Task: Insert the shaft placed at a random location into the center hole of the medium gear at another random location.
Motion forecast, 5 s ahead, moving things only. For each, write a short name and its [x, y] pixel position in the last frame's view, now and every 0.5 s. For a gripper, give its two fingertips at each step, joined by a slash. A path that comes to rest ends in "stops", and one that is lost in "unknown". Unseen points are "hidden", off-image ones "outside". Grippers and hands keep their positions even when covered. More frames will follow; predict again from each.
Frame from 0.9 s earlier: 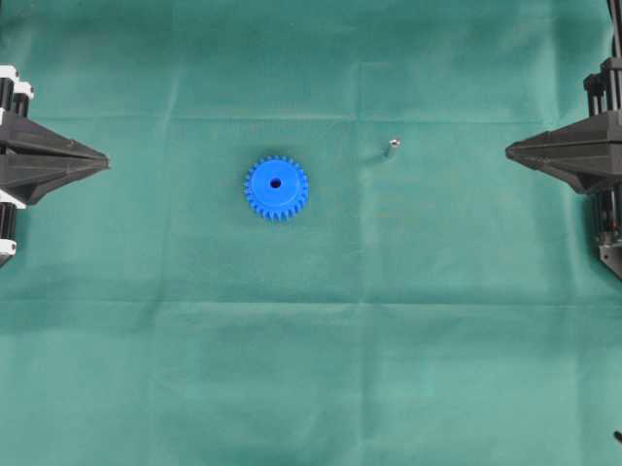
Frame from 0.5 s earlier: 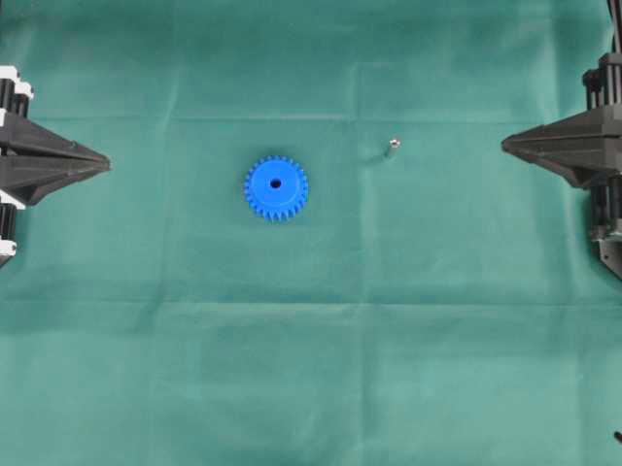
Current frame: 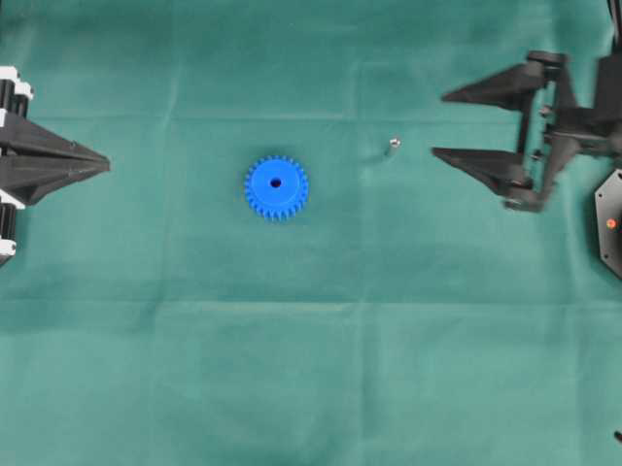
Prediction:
small metal shaft: [393, 149] [393, 149] [393, 149] [391, 148] [394, 138] [388, 132] [330, 148] [282, 161] [274, 168] [273, 173] [270, 168]
robot's right gripper: [423, 156]/[434, 92] [390, 167]/[401, 116] [382, 165]/[392, 126] [385, 147]/[387, 139] [387, 130]/[389, 122] [389, 125]/[391, 116] [319, 143]/[321, 134] [265, 161]/[266, 152] [264, 166]/[265, 157] [263, 172]/[264, 164] [260, 166]/[262, 157]

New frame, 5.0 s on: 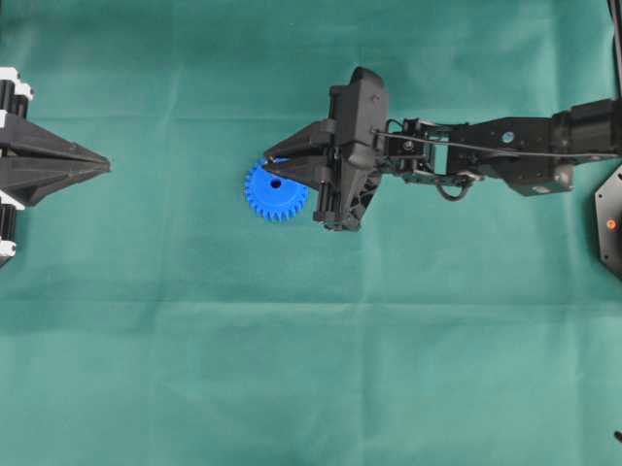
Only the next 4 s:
small metal shaft: [270, 168] [271, 169] [273, 175] [275, 181] stops
robot's right gripper: [260, 165]/[261, 156] [259, 166]/[261, 157] [263, 176]/[264, 168] [268, 182]/[269, 174] [268, 183]/[269, 175] [263, 202]/[270, 156] [257, 191]/[266, 136] [281, 192]/[288, 136] [335, 196]/[342, 140]

